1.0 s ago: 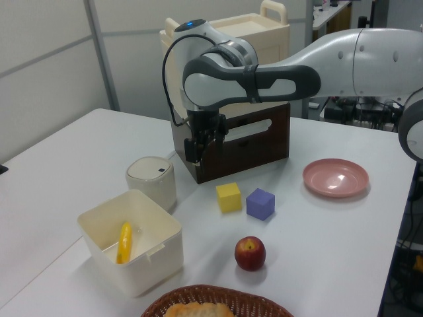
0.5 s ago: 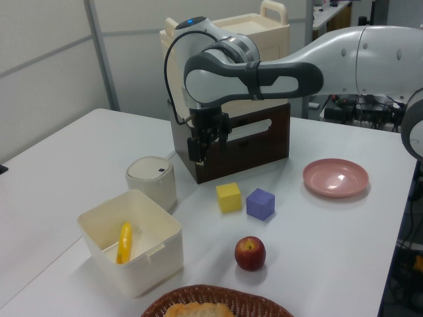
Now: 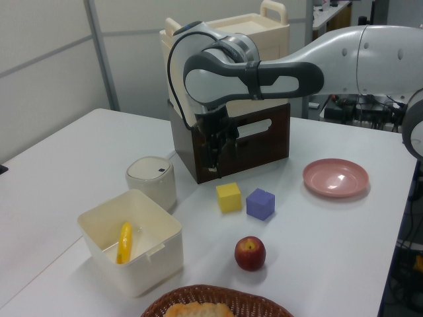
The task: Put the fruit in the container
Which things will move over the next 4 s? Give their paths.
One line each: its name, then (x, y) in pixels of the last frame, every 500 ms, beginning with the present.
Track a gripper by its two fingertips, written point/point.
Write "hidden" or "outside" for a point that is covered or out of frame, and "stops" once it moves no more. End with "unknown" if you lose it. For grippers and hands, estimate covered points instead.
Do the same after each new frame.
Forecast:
red apple: (250, 254) (250, 254) (250, 254) (250, 254) (250, 254) (243, 241) (225, 207) (174, 193) (140, 217)
gripper: (234, 158)/(219, 177) (245, 178)/(233, 199) (256, 200)/(247, 222) (263, 226)/(256, 250) (260, 238)/(254, 262) (253, 232)/(248, 252) (236, 196)/(226, 215) (189, 181)/(169, 194) (173, 187)/(142, 200)

